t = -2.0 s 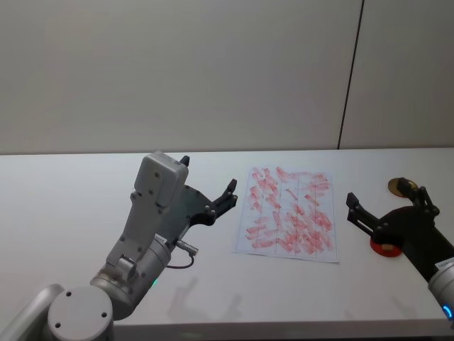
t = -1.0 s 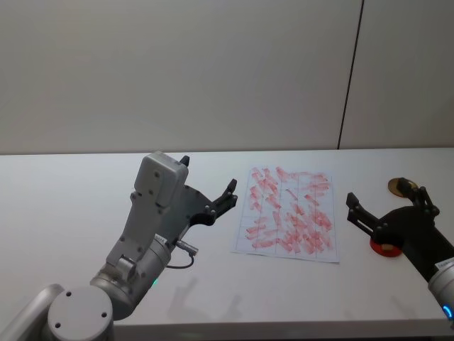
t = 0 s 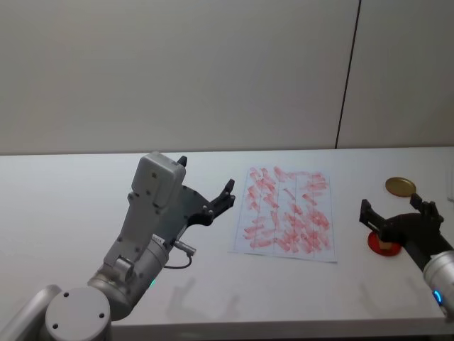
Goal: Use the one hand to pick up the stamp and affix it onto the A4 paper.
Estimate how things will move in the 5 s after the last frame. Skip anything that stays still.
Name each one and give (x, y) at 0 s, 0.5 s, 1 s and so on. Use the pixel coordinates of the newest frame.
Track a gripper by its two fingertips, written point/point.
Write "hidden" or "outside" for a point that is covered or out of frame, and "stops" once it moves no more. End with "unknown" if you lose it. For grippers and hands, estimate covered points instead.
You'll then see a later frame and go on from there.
wooden stamp: (387, 237) (387, 237) (387, 237) (387, 237) (387, 237) (388, 237) (389, 237) (391, 240) (391, 226) (382, 191) (343, 190)
robot's right gripper: (364, 206)/(410, 199) (374, 207)/(418, 206) (376, 211)/(418, 213) (371, 217)/(411, 221) (367, 224)/(402, 227) (373, 230)/(390, 231) (383, 235)/(392, 235) (385, 239)/(394, 240) (386, 227)/(395, 229) (380, 186)/(390, 186) (335, 185)/(345, 184)

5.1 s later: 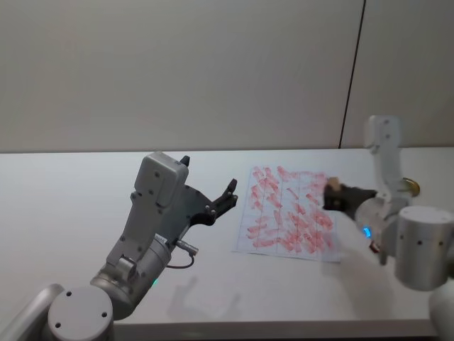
wooden stamp: (333, 192) (299, 212) (289, 220) (281, 221) (278, 225) (278, 228) (279, 229) (282, 230) (285, 231) (284, 222) (285, 188)
robot's right gripper: (327, 189)/(336, 188) (293, 211)/(301, 210) (282, 218)/(291, 216) (274, 217)/(282, 216) (271, 224)/(279, 222) (273, 227)/(281, 225) (275, 230)/(283, 228) (277, 231)/(285, 230) (278, 232)/(286, 230) (279, 227)/(287, 225) (275, 181)/(283, 180)

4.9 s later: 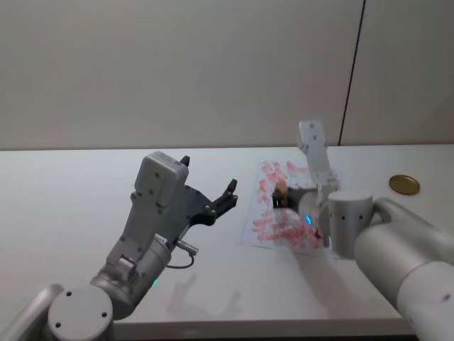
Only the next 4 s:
wooden stamp: (282, 195) (299, 159) (351, 164) (395, 197) (404, 219) (397, 225) (395, 231) stops
robot's right gripper: (275, 194)/(283, 192) (293, 153)/(301, 152) (343, 161)/(352, 161) (387, 193)/(396, 193) (402, 219)/(411, 219) (391, 223)/(401, 224) (381, 221)/(397, 223) (373, 205)/(407, 207) (377, 183)/(419, 182)

